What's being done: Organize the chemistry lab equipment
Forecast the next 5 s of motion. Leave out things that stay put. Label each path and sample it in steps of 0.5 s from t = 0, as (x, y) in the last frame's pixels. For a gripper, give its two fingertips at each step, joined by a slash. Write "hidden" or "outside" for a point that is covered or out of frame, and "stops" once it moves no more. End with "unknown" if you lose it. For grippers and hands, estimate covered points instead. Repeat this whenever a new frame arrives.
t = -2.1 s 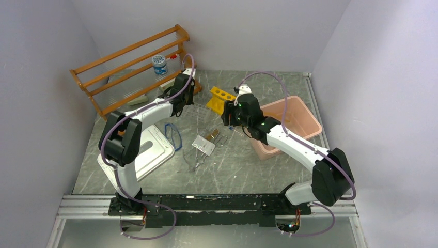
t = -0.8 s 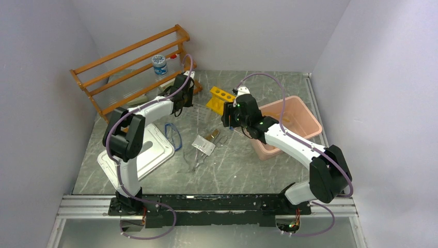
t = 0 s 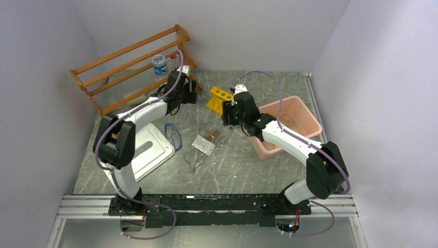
blue-capped test tube: (230, 132) (230, 132) hidden hidden hidden hidden (211, 112) (207, 115) (207, 115) (207, 115) (204, 113)
robot's left gripper: (180, 96)/(195, 97) (176, 88)/(190, 88) (178, 94)/(192, 93) (178, 96)/(192, 95) (179, 97)/(192, 96) (179, 101)/(192, 100) (192, 106)/(204, 103) (205, 111)/(210, 107) (206, 116)/(208, 115) (206, 116)/(207, 116) (204, 112)/(205, 112)
robot's right gripper: (223, 117)/(234, 115) (227, 124)/(235, 121) (231, 130)/(237, 126) (228, 133)/(231, 131) (228, 138)/(231, 136) (230, 138)/(231, 138) (221, 117)/(222, 116) (209, 121)/(211, 119) (210, 120)/(211, 119) (209, 122)/(210, 121) (206, 125)/(214, 115)

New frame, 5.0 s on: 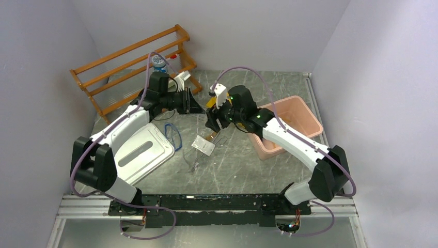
blue-capped test tube: (203, 112) (193, 104) (188, 99) hidden hidden hidden hidden hidden hidden (188, 103) (188, 103)
robot's left gripper: (203, 112)/(204, 112) (184, 98)/(185, 98) (185, 98)/(187, 98) (189, 97)/(191, 97) (188, 100)/(189, 100) (189, 102)/(190, 102) (188, 103)/(189, 103) (189, 103)/(190, 103) (183, 102)/(194, 106) (181, 87)/(194, 90) (180, 122)/(191, 123)
robot's right gripper: (206, 124)/(214, 115) (211, 119)/(223, 114) (216, 115)/(228, 111) (217, 111)/(230, 106) (217, 111)/(230, 107) (217, 112)/(230, 108) (217, 113)/(230, 108) (217, 113)/(229, 108) (217, 113)/(230, 108) (216, 114)/(228, 110) (206, 139)/(217, 135)

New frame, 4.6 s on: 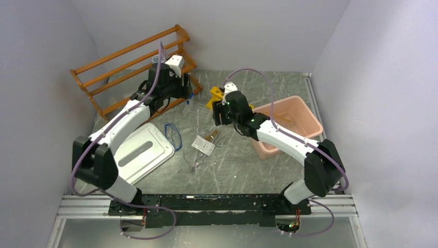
white labelled packet: (203, 145) (203, 145) (203, 145) (203, 145) (207, 135) (213, 123) (219, 112) (260, 94) hidden (283, 132) (283, 131)
robot's left gripper: (179, 87)/(192, 90) (182, 136)/(192, 136) (192, 148)/(199, 148) (197, 144)/(199, 144) (201, 135)/(201, 135) (209, 116)/(209, 116) (206, 110)/(209, 117) (192, 94)/(202, 100) (192, 96)/(202, 101) (191, 104)/(202, 108) (197, 130)/(204, 133)
robot's right gripper: (214, 116)/(225, 112) (204, 145)/(215, 142) (205, 148)/(212, 147) (204, 149)/(209, 148) (205, 134)/(214, 132) (211, 119)/(218, 113) (213, 117)/(213, 117) (258, 93)/(258, 93) (287, 122)/(287, 122) (281, 118)/(286, 122) (276, 101)/(281, 106)

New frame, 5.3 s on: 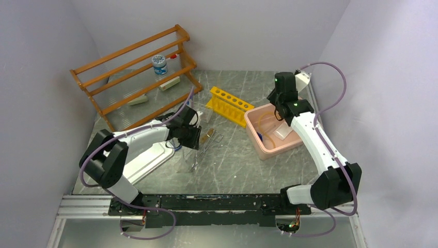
thin white rod: (196, 158) (196, 158) (196, 156) (209, 130) (221, 112) (226, 114) (251, 110) (278, 120) (276, 127) stops
robot's left gripper: (195, 148)/(198, 149) (194, 152)/(197, 153) (195, 152)/(195, 152) (207, 128)/(207, 128) (224, 118)/(224, 118) (225, 118)/(226, 118) (215, 110)/(224, 113) (209, 108)/(218, 111) (205, 110)/(216, 113) (203, 111)/(214, 114) (202, 112)/(214, 116)
robot's right gripper: (273, 95)/(279, 99) (268, 98)/(273, 102) (262, 101)/(268, 106) (235, 106)/(244, 110) (220, 108)/(225, 110) (222, 106)/(222, 106) (261, 92)/(262, 92) (285, 114)/(285, 114) (278, 124)/(278, 124) (277, 123)/(279, 125) (284, 110)/(288, 116)

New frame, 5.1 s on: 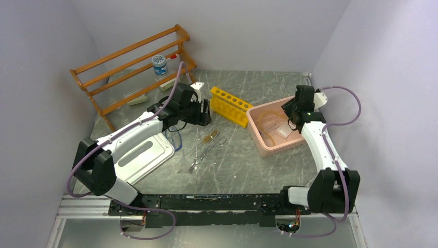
test tube brush: (205, 140) (205, 140) (205, 140) (202, 136) (205, 127) (220, 102) (226, 94) (247, 88) hidden hidden hidden
clear plastic funnel: (185, 164) (185, 164) (185, 164) (185, 164) (177, 162) (175, 162) (179, 163) stops
robot's left gripper: (200, 118)/(212, 121) (190, 143)/(200, 145) (193, 147)/(197, 148) (196, 145)/(196, 145) (197, 136)/(197, 136) (220, 109)/(220, 109) (222, 108)/(222, 108) (217, 106)/(226, 110) (209, 102)/(220, 107) (207, 104)/(218, 109) (204, 110)/(215, 114)
robot's right gripper: (286, 107)/(290, 113) (258, 103)/(266, 107) (256, 105)/(263, 109) (255, 104)/(262, 108) (250, 101)/(258, 105) (222, 107)/(230, 110) (219, 100)/(223, 102) (229, 95)/(229, 95) (280, 100)/(280, 100) (279, 120)/(279, 120) (275, 121)/(278, 125)

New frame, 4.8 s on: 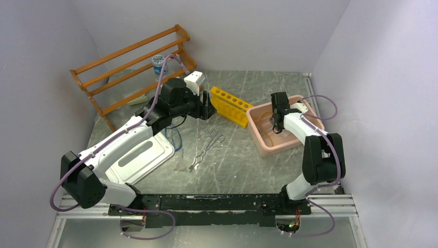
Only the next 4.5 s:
clear plastic funnel: (181, 163) (181, 163) (181, 163) (181, 163) (181, 163) (181, 163) (181, 163) (191, 151) (203, 135) (216, 119)
robot's left gripper: (205, 107)/(217, 111) (200, 121)/(211, 125) (196, 145)/(206, 149) (182, 150)/(195, 152) (171, 164)/(186, 162) (175, 164)/(186, 158) (178, 159)/(184, 156) (180, 156)/(180, 156) (198, 134)/(198, 134) (214, 123)/(214, 123)
robot's right gripper: (277, 123)/(278, 126) (278, 114)/(282, 119) (271, 101)/(277, 106) (250, 110)/(256, 112) (248, 119)/(254, 121) (249, 120)/(255, 122) (249, 119)/(255, 121) (249, 118)/(254, 121) (231, 121)/(239, 124) (219, 109)/(225, 113)

